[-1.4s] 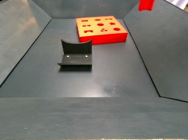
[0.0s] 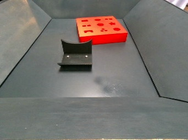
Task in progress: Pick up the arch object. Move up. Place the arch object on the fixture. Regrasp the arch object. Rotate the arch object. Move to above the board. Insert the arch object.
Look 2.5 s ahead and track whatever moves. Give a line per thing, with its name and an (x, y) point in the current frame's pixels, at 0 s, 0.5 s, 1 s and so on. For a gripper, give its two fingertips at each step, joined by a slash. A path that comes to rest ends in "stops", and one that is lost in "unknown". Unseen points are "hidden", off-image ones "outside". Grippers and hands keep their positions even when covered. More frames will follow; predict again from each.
red arch peg: hidden hidden (88, 10) (88, 13) (88, 15) (88, 17)
gripper: outside outside outside (83, 3)/(92, 3) (83, 8)/(91, 8) (81, 14)/(89, 13)

